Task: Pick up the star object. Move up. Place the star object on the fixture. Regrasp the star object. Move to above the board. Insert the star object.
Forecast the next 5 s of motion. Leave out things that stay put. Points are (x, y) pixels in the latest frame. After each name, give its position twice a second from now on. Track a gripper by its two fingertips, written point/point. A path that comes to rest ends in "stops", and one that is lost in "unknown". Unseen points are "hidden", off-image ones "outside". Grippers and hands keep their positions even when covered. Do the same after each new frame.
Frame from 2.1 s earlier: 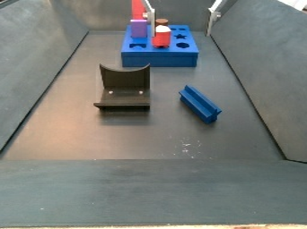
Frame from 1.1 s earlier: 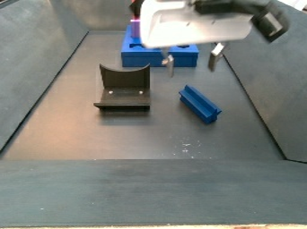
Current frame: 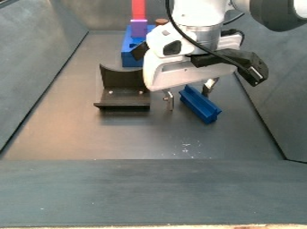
blue star-shaped peg: (200, 104) (198, 105) (198, 106) (199, 101) (202, 87) (206, 69) (213, 46) (195, 19) (172, 5) (154, 10) (137, 19)
gripper: (172, 107)/(202, 99) (179, 105)/(193, 102) (183, 105)/(196, 102) (183, 100)/(197, 97) (184, 86)/(198, 83) (186, 68)/(201, 65) (190, 44)/(207, 42) (176, 19)/(195, 18) (156, 4)/(174, 6) outside/(157, 2) (125, 16)/(144, 18)

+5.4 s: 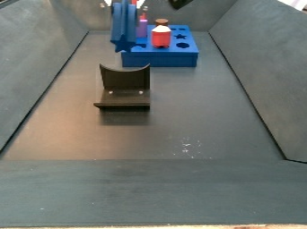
blue star-shaped peg: (124, 26) (123, 27) (124, 35) (125, 65) (123, 81) stops
gripper: (114, 22)/(132, 23) (114, 20)/(133, 21) (116, 30)/(133, 31) (116, 60)/(132, 60) (116, 73)/(131, 73) (105, 70)/(139, 70) (100, 45)/(138, 46) (97, 19)/(137, 19) (101, 6)/(140, 4) (100, 9)/(140, 5) (100, 11)/(141, 6)

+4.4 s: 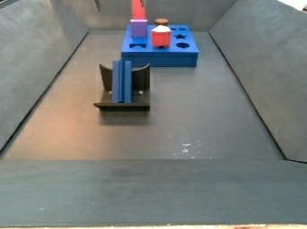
blue star-shaped peg: (122, 81) (122, 81) (122, 81) (122, 81) (122, 81) (122, 81) (122, 81) (122, 81) (122, 76) (123, 68) (119, 48)
gripper: (100, 8)/(140, 5) (100, 10)/(140, 6) (100, 10)/(142, 6) (101, 8)/(143, 5) (100, 6)/(143, 3) (105, 31)/(145, 28) (108, 58)/(145, 56) (109, 76)/(144, 74) (109, 77)/(143, 75) (116, 66)/(133, 65) (111, 40)/(129, 40)

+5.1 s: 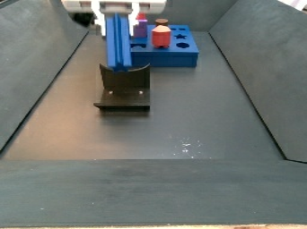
blue star-shaped peg: (118, 43) (113, 14) hidden hidden hidden hidden hidden hidden (185, 0) (189, 0) (185, 2)
gripper: (109, 35)/(129, 35) (103, 2)/(125, 3) outside outside outside outside outside outside outside outside outside

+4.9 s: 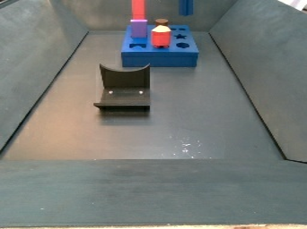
blue star-shaped peg: (186, 1) (182, 6) (180, 15) (181, 17) (181, 18) (181, 20) (181, 21) (183, 21) (182, 20) (182, 21) (182, 24)
gripper: outside outside (175, 9)/(186, 10) (176, 10)/(186, 12) (177, 14)/(187, 15) stops

